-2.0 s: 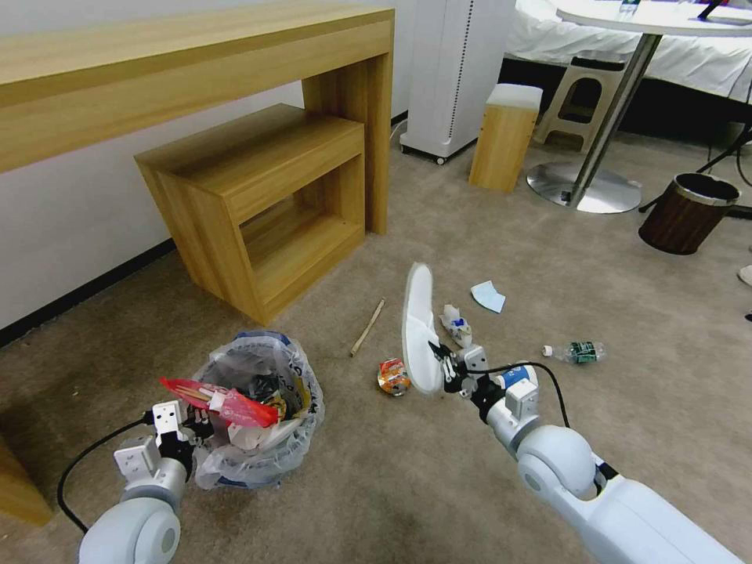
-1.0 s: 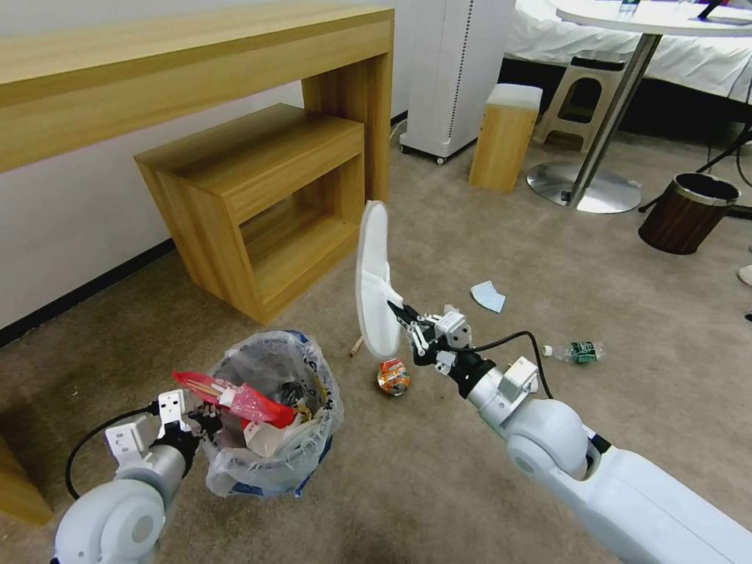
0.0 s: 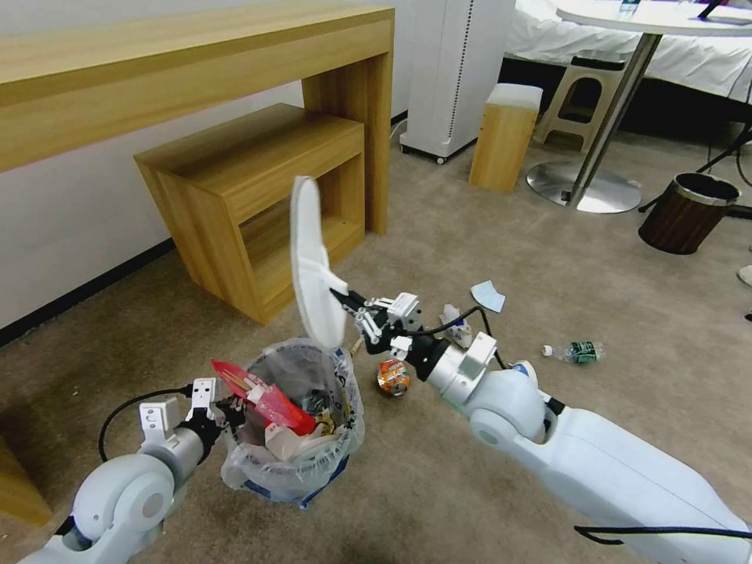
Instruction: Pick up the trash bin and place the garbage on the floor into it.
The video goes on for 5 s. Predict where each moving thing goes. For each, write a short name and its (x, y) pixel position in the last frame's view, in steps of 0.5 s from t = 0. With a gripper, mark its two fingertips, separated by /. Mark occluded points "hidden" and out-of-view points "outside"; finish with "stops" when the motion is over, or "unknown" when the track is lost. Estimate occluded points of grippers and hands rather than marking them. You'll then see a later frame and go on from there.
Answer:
trash bin with plastic liner: (294, 421) (298, 420) (298, 415) (298, 410) (298, 407) (295, 404) (293, 400) (287, 403) (280, 408) (267, 407) (264, 408)
white slipper: (316, 264) (280, 298) (276, 314) (273, 329) (273, 337) (272, 352) (281, 358) (278, 362) (273, 367) (267, 371) (262, 384)
robot's left gripper: (252, 392)/(252, 392) (256, 387)/(256, 387) (257, 382)/(257, 381) (257, 379)/(257, 379) (254, 378)/(254, 378) (252, 375)/(252, 375) (248, 373)/(248, 373) (243, 368)/(243, 368) (235, 381)/(235, 381) (218, 393)/(219, 393) (212, 395)/(213, 395)
robot's right gripper: (331, 292)/(331, 293) (305, 314)/(304, 314) (287, 339)/(287, 340) (289, 350)/(289, 350) (293, 355)/(293, 356) (305, 340)/(290, 363) (324, 326)/(293, 374) (346, 303)/(312, 348) (385, 280)/(349, 320) (434, 278)/(397, 311) (449, 291)/(413, 323)

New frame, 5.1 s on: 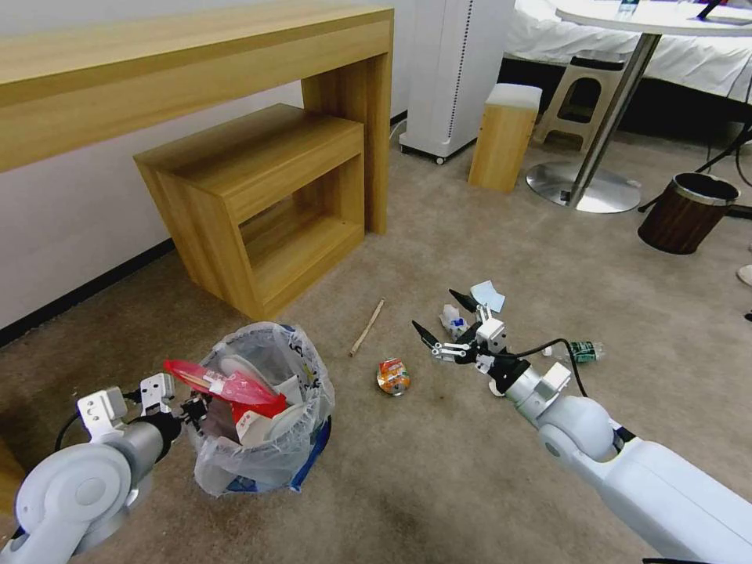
trash bin with plastic liner: (263, 408) (262, 401) (261, 399) (261, 400) (260, 401) (256, 401) (252, 402) (247, 403) stops
white slipper: (261, 387) (257, 381) (255, 379) (254, 379) (252, 380) (247, 380) (242, 380) (237, 381) stops
crushed orange can: (394, 377) (394, 377) (394, 377) (394, 377) (394, 379) (393, 388) (393, 397) (393, 407) (394, 418) (396, 431) (396, 447)
robot's left gripper: (212, 395)/(213, 395) (209, 385)/(209, 385) (208, 384)/(208, 384) (205, 389)/(205, 389) (205, 390)/(205, 389) (202, 390)/(202, 389) (201, 389)/(201, 389) (188, 391)/(188, 391) stops
robot's right gripper: (451, 294)/(414, 324) (461, 318)/(422, 340) (474, 322)/(432, 342) (483, 315)/(440, 334) (486, 316)/(443, 335) stops

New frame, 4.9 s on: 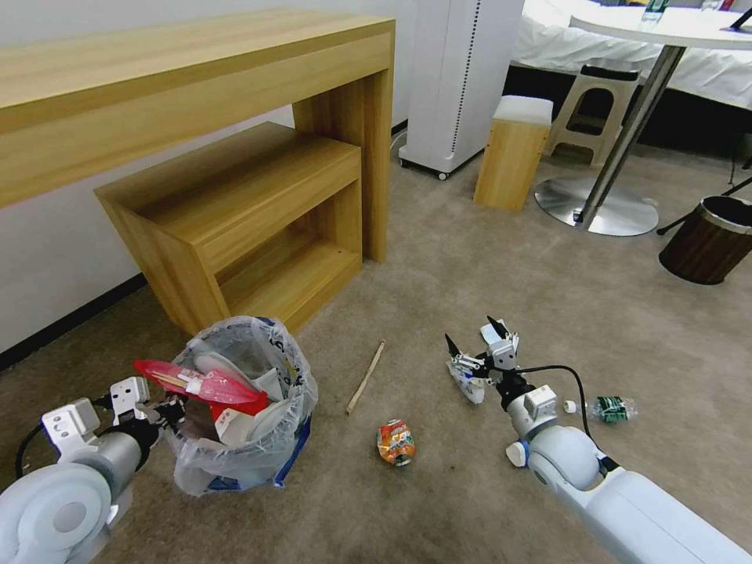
trash bin with plastic liner: (244, 404) (246, 405) (251, 410) (251, 410) (250, 412) (258, 424) (264, 436) (262, 444) (262, 443) stops
white slipper: (234, 384) (235, 384) (243, 390) (243, 390) (243, 391) (255, 400) (264, 410) stops
crushed orange can: (395, 443) (398, 462) (397, 475) (397, 475) (398, 479) (400, 492) (402, 504) (401, 511) stops
robot's left gripper: (188, 393)/(189, 393) (190, 393)/(190, 393) (197, 398)/(198, 398) (197, 397)/(198, 397) (197, 399)/(197, 399) (212, 401)/(212, 401) (217, 406)/(217, 406) (216, 413)/(216, 412) (216, 414)/(216, 414) (216, 406)/(216, 406) (217, 408)/(218, 408)
robot's right gripper: (488, 319)/(446, 336) (488, 318)/(446, 336) (484, 320)/(441, 338) (483, 321)/(441, 339) (483, 321)/(441, 339) (485, 322)/(442, 340) (484, 321)/(442, 339) (482, 321)/(439, 338) (480, 324)/(437, 342) (467, 342)/(426, 364) (471, 379)/(445, 423)

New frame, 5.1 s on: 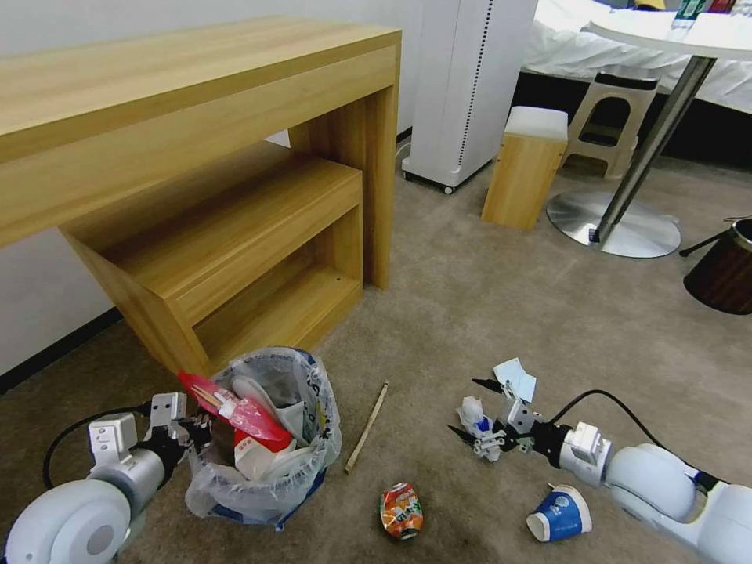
trash bin with plastic liner: (264, 437) (263, 438) (264, 442) (265, 444) (266, 447) (267, 449) stops
white slipper: (263, 411) (262, 414) (264, 417) (265, 420) (266, 422) (267, 425) stops
crushed orange can: (401, 511) (401, 511) (401, 511) (401, 511) (401, 511) (401, 511) (401, 511) (401, 511) (401, 509) (403, 505) (409, 493)
robot's left gripper: (218, 409)/(218, 409) (217, 412)/(217, 412) (220, 415)/(220, 415) (220, 417)/(220, 417) (220, 422)/(220, 422) (220, 425)/(220, 425) (222, 425)/(222, 425) (222, 425)/(222, 425) (221, 426)/(221, 426) stops
robot's right gripper: (473, 382)/(450, 428) (480, 399)/(466, 448) (503, 427)/(488, 468) (484, 447)/(469, 483) (471, 462)/(454, 493) (460, 478)/(442, 506) (441, 497)/(422, 523) (428, 503)/(411, 527) (418, 507)/(401, 529) (410, 507)/(396, 527) (409, 507)/(401, 518)

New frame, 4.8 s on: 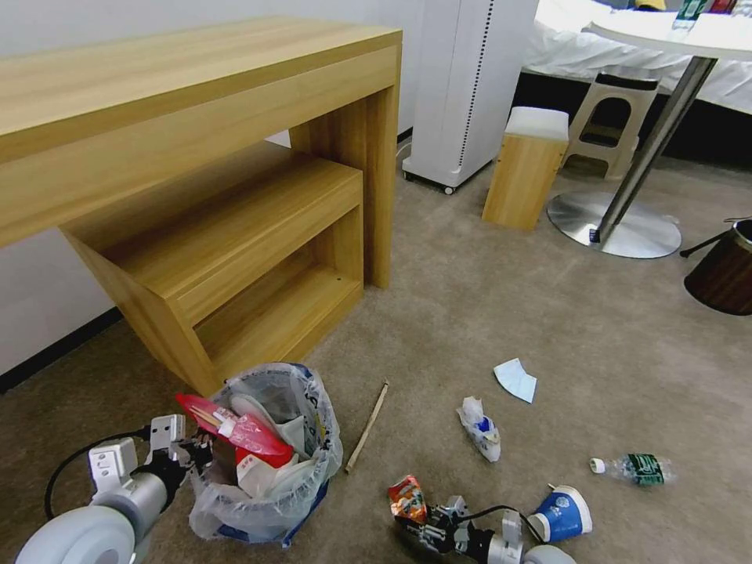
crushed orange can: (408, 501) (410, 482) (417, 434) (410, 372) (354, 344) (325, 354) (297, 372) (289, 389) (290, 407) (293, 418) (292, 422)
robot's right gripper: (408, 508)/(399, 520) (410, 497)/(401, 508) (412, 435)/(404, 447) (413, 382)/(404, 395) (352, 341)/(343, 356) (324, 366)/(314, 381) (293, 383)/(280, 397) (287, 399)/(271, 410) (289, 421)/(272, 431) (298, 421)/(265, 441) (305, 411)/(265, 437)

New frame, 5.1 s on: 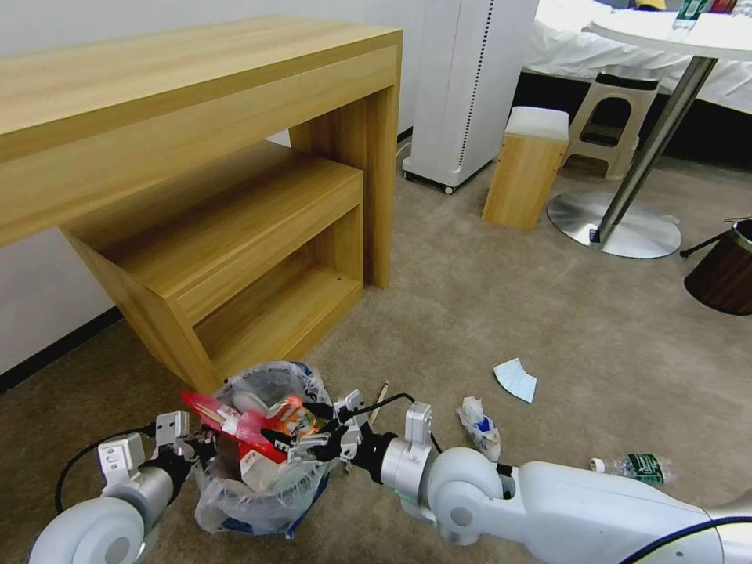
trash bin with plastic liner: (267, 449) (267, 451) (268, 454) (268, 456) (272, 452) (274, 449) (274, 445) (275, 442) (274, 438) stops
crushed orange can: (291, 423) (295, 426) (298, 429) (300, 431) (302, 427) (303, 425) (302, 421) (303, 417) (302, 413) stops
robot's right gripper: (305, 407)/(265, 433) (323, 367)/(285, 386) (425, 349)/(392, 350) (453, 365)/(419, 375) (470, 346)/(442, 377) (433, 356)/(416, 394) (423, 369)/(414, 406) (392, 375)/(385, 412) (384, 383)/(378, 420) (384, 390)/(378, 428) (381, 396)/(375, 433)

